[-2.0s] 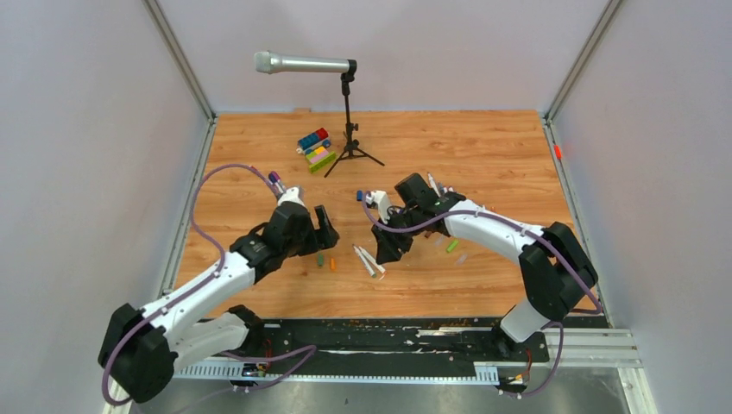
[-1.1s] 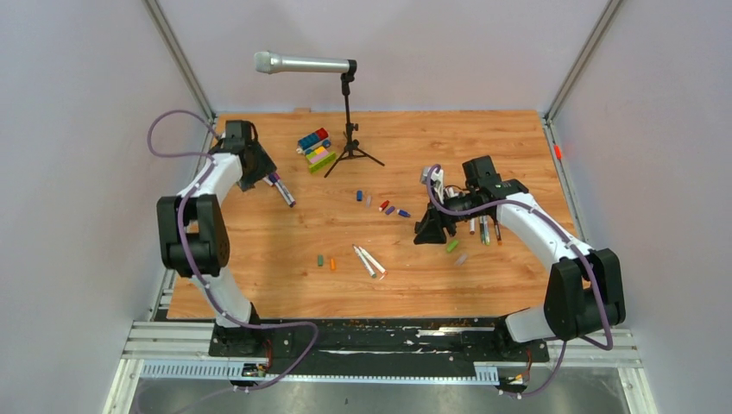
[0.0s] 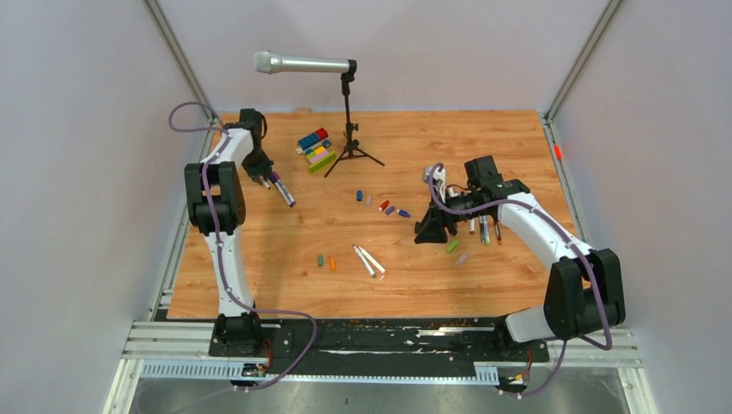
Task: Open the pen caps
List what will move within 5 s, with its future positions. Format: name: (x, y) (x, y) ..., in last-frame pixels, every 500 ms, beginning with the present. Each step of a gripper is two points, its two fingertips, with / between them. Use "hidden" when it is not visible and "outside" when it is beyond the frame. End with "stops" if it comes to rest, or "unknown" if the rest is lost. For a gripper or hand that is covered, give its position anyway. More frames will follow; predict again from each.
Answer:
white marker body with red tip: (263, 180) (252, 190) (296, 199) (355, 224) (396, 238) (404, 241) (409, 242) (410, 245) (410, 248) (403, 243) (390, 233)
red marker cap: hidden hidden (288, 182) (351, 204) (394, 218) (401, 221) (406, 223) (405, 224) (404, 226) (396, 223) (381, 215)
robot's left gripper: (261, 183)/(264, 181) (253, 191)/(253, 191) (296, 199)/(296, 199) (359, 228)/(359, 228) (399, 239)/(399, 239) (412, 240)/(412, 240) (412, 241)/(416, 243) (395, 227)/(406, 234) (403, 226)/(410, 229) (404, 219)/(404, 219) (384, 208)/(384, 208)
robot's right gripper: (415, 240)/(417, 231) (415, 240)/(417, 231) (418, 261)/(415, 249) (415, 256)/(412, 243) (409, 241)/(410, 232) (407, 230)/(409, 227) (404, 232)/(405, 232) (405, 238)/(405, 238) (405, 242)/(405, 241) (400, 236)/(400, 236) (385, 227)/(385, 226)

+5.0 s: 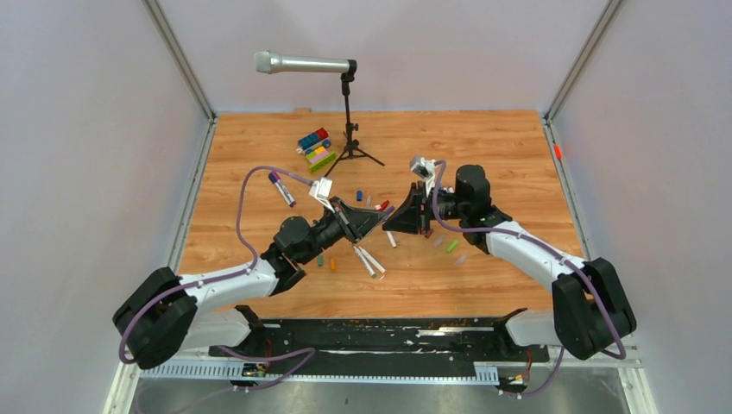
white marker body with red tip: (389, 232) (371, 221) (351, 205) (318, 166) (354, 194) (400, 233) (396, 225) (395, 231) (398, 247) (385, 257) (380, 261)
red marker cap: (380, 215) (360, 204) (339, 189) (297, 155) (338, 180) (391, 213) (387, 205) (358, 190) (324, 196) (334, 253) (342, 268)
robot's left gripper: (382, 209)/(382, 209) (365, 208)/(365, 208) (344, 189)/(344, 189) (286, 140)/(286, 140) (362, 189)/(362, 189) (401, 220)/(401, 220) (395, 211)/(395, 211) (303, 113)/(303, 113) (328, 197)/(328, 197) (339, 258)/(339, 258) (343, 271)/(343, 271)
robot's right gripper: (384, 227)/(384, 226) (370, 227)/(370, 226) (369, 234)/(369, 233) (385, 268)/(385, 265) (406, 259)/(399, 235) (403, 250)/(399, 232) (391, 240)/(391, 238) (389, 256)/(389, 255) stops

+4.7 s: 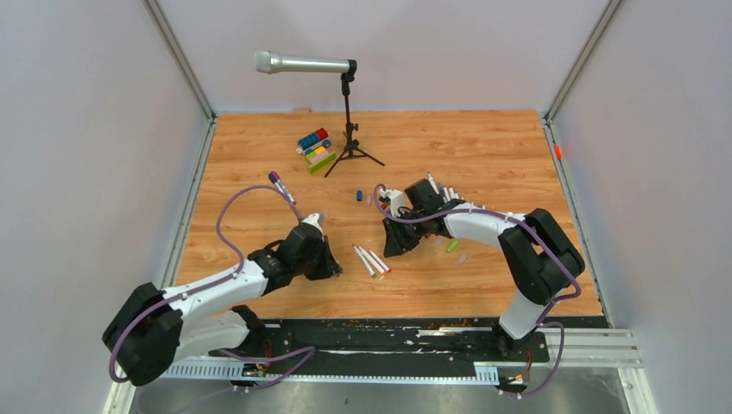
white marker body with blue tip: (282, 193) (282, 193) (282, 193) (282, 193) (282, 193) (282, 193) (282, 195) (271, 203) (288, 212) (334, 217) (378, 222)
dark blue marker cap: (272, 178) (272, 178) (272, 178) (272, 178) hidden hidden hidden hidden hidden hidden (373, 193)
robot's left gripper: (339, 269)/(339, 269) (344, 269)/(346, 269) (338, 254)/(350, 253) (278, 210)/(305, 200) (277, 187)/(283, 184) (279, 189)/(283, 187) (279, 195)/(282, 194) (270, 201)/(270, 201) (286, 209)/(286, 209) (338, 212)/(338, 212) (380, 219)/(380, 219)
robot's right gripper: (385, 255)/(388, 253) (384, 253)/(387, 250) (386, 255)/(389, 251) (407, 239)/(408, 233) (408, 238)/(410, 233) (409, 238)/(410, 232) (410, 238)/(411, 232) (410, 237)/(412, 231) (411, 242)/(411, 236) (412, 253)/(410, 243) (409, 251)/(407, 238)

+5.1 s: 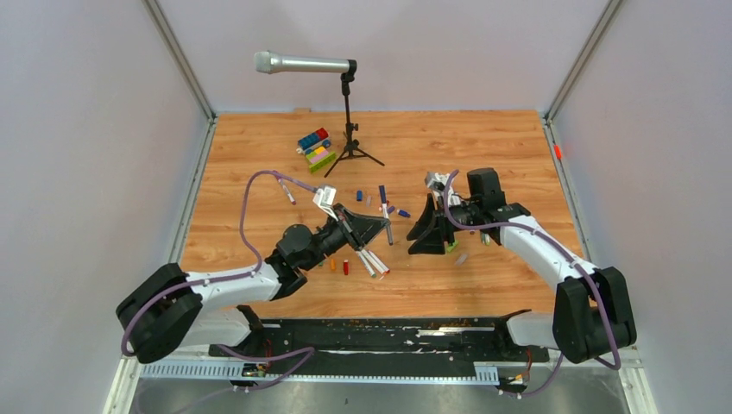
white marker body with blue tip: (387, 223) (407, 224) (410, 227) (409, 235) (402, 237) (397, 239) (395, 242) (392, 245) (390, 247) stops
dark blue marker cap: (382, 193) (403, 197) (406, 200) (397, 200) (357, 164) (332, 157) (334, 196) (336, 236) (343, 262) (350, 270) (352, 269)
robot's left gripper: (388, 220)/(388, 220) (411, 223)/(411, 223) (398, 213)/(407, 218) (402, 194)/(406, 199) (409, 201)/(409, 201) (310, 122)/(310, 122) (313, 181)/(313, 181) (332, 234)/(332, 234) (350, 264)/(350, 264) (355, 266)/(355, 266) (356, 266)/(356, 266)
robot's right gripper: (408, 250)/(406, 238) (406, 243)/(404, 234) (405, 241)/(405, 240) (405, 247)/(404, 246) (404, 247)/(403, 246) (392, 264)/(391, 262) (393, 258)/(394, 256) (393, 261)/(394, 260) stops

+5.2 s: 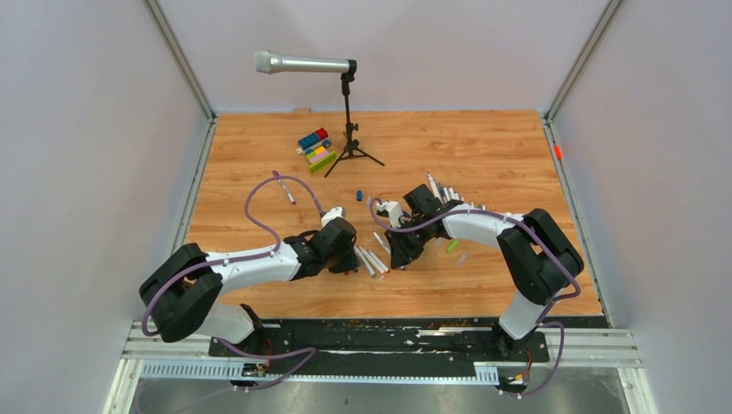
white marker body with magenta tip: (287, 192) (287, 192) (287, 192) (287, 192) (287, 192) (287, 192) (287, 192) (286, 193) (285, 193) (283, 202) (321, 206)
magenta marker cap: (276, 175) (276, 175) (276, 175) (276, 175) (276, 175) (276, 175) hidden hidden hidden hidden (332, 178)
robot's left gripper: (358, 263)/(358, 263) (355, 266)/(356, 266) (353, 267)/(356, 266) (351, 266)/(356, 265) (329, 244)/(351, 241) (280, 220)/(304, 206) (279, 195)/(297, 185) (282, 195)/(291, 192) (285, 194)/(285, 194) (283, 202)/(283, 202) (318, 206)/(318, 206)
robot's right gripper: (392, 267)/(393, 265) (391, 268)/(394, 265) (391, 268)/(394, 265) (391, 270)/(394, 266) (391, 268)/(395, 260) (402, 259)/(405, 249) (406, 254)/(408, 245) (407, 253)/(410, 244) (408, 252)/(410, 244) (407, 253)/(409, 244) (418, 241)/(419, 229)

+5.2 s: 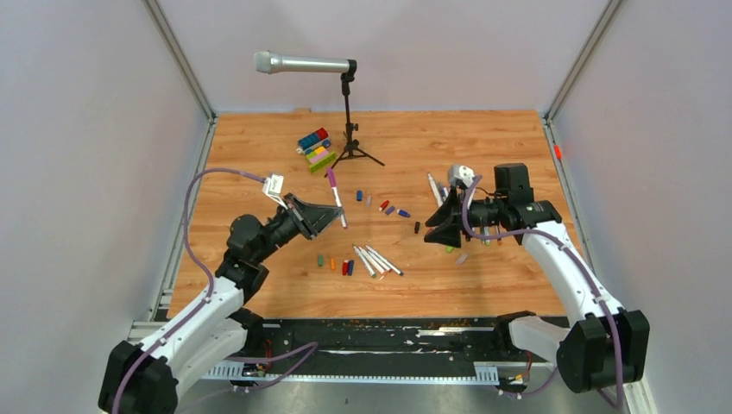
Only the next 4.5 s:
white marker body with magenta tip: (340, 207) (383, 213) (408, 217) (414, 219) (412, 222) (411, 227) (413, 235) (412, 235) (410, 236) (403, 243)
magenta marker cap: (332, 178) (377, 182) (404, 187) (410, 189) (407, 192) (406, 199) (408, 207) (404, 206) (346, 155) (331, 196)
robot's left gripper: (341, 208)/(341, 208) (385, 216)/(385, 216) (415, 223)/(415, 223) (417, 221)/(417, 221) (394, 186)/(404, 195) (413, 197)/(416, 202) (414, 199)/(414, 199) (415, 208)/(415, 208) (325, 108)/(325, 108) (335, 198)/(335, 198)
robot's right gripper: (424, 238)/(425, 225) (425, 239)/(423, 222) (413, 240)/(411, 228) (407, 236)/(406, 235) (406, 242)/(406, 241) (406, 248)/(406, 246) (409, 250)/(405, 239) (407, 238)/(407, 237) (403, 246)/(403, 245) (398, 245)/(399, 244)

